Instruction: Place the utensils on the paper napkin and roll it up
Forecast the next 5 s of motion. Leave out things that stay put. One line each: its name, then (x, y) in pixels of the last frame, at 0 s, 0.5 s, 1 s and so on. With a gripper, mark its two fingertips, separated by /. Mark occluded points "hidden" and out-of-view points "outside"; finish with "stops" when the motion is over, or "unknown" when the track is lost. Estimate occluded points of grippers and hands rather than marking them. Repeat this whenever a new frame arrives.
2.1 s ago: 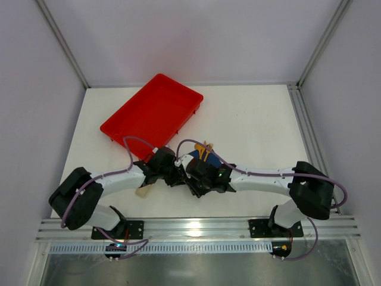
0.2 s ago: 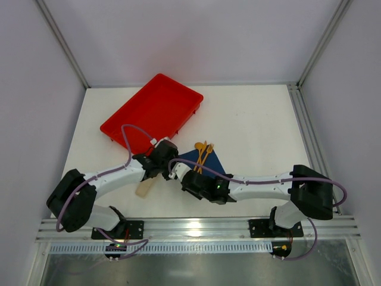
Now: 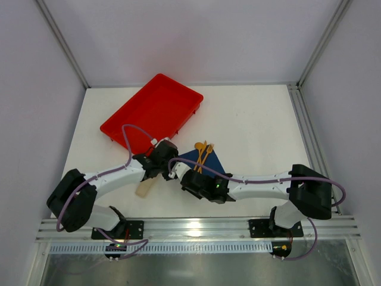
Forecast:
robot's left gripper: (180, 176)/(186, 173) (181, 179)/(187, 177) (174, 175)/(179, 173) (177, 179)/(178, 179) (184, 180)/(185, 180) (187, 179)/(188, 179) (188, 178)/(189, 178) stops
robot's right gripper: (194, 187)/(195, 185) (193, 187)/(195, 185) (194, 185)/(196, 182) (195, 182)/(197, 179) (196, 180)/(198, 177) (195, 181)/(200, 175) (196, 184)/(202, 177) (198, 182)/(200, 180) (199, 177)/(199, 176) stops

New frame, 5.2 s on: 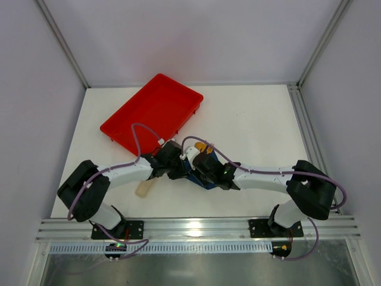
robot's right gripper: (199, 175)/(199, 174) (199, 179)/(203, 175) (197, 174)/(198, 172) (191, 174)/(192, 173) (198, 182)/(198, 182) (201, 183)/(201, 183) (201, 181)/(202, 181) (204, 184)/(204, 184) (206, 185)/(206, 185) (208, 186)/(208, 186) (209, 186)/(209, 186)

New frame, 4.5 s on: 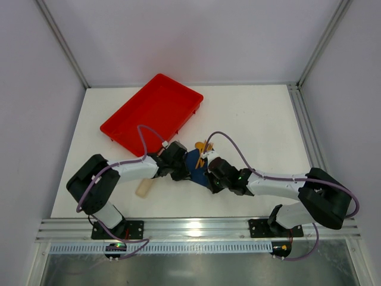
robot's left gripper: (190, 178)/(191, 177) (190, 178)/(191, 177) (187, 176)/(188, 175) (183, 175)/(185, 174) (181, 174)/(183, 173) (180, 174)/(182, 173) (193, 172)/(195, 171) (198, 177)/(200, 176) stops
robot's right gripper: (208, 186)/(208, 186) (209, 186)/(209, 186) (209, 187)/(209, 186) (209, 186)/(209, 186) (209, 187)/(209, 186) (209, 187)/(209, 186) (211, 188)/(211, 188) (213, 187)/(216, 186) (224, 173)/(236, 175) (227, 176)/(237, 178) (224, 178)/(232, 179)

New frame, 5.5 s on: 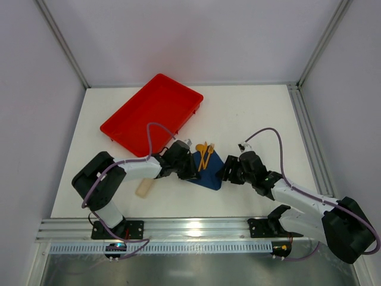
robot's right gripper: (217, 174)/(226, 176) (217, 175)/(228, 177) (213, 171)/(224, 173) (224, 174)/(225, 174) (217, 167)/(217, 167) (210, 163)/(211, 163) (212, 168)/(218, 169) (215, 178)/(221, 179) (218, 178)/(221, 178) (219, 177)/(219, 177) (213, 172)/(213, 172)

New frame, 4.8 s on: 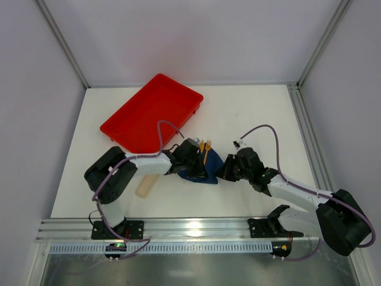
blue paper napkin: (201, 167) (199, 166) (199, 166) (198, 166) (198, 166) (196, 165) (194, 164) stops
robot's left gripper: (206, 177)/(208, 177) (206, 177)/(208, 177) (206, 177)/(208, 176) (205, 177)/(208, 176) (201, 175)/(205, 175) (192, 169)/(196, 167) (192, 161)/(198, 159) (195, 157)/(202, 155) (195, 158)/(204, 156) (196, 154)/(206, 152) (198, 155)/(208, 154)
robot's right gripper: (215, 174)/(216, 174) (211, 171)/(211, 171) (208, 169)/(208, 169) (205, 168)/(206, 168) (207, 169)/(207, 169) (207, 167)/(207, 167) (203, 168)/(204, 168) (200, 169)/(205, 169) (198, 170)/(206, 169) stops

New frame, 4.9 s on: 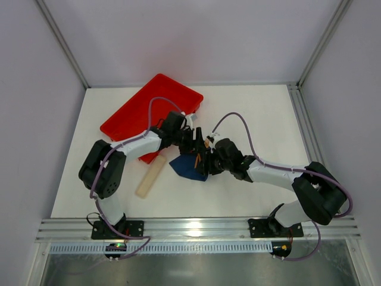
robot's left gripper: (198, 155)/(208, 153) (188, 155)/(198, 152) (190, 153)/(200, 150) (194, 153)/(203, 151) (193, 156)/(202, 155) (195, 157)/(199, 156) (194, 156)/(200, 154) (191, 151)/(200, 148) (190, 156)/(198, 154) (193, 159)/(198, 158) (196, 160)/(196, 160)

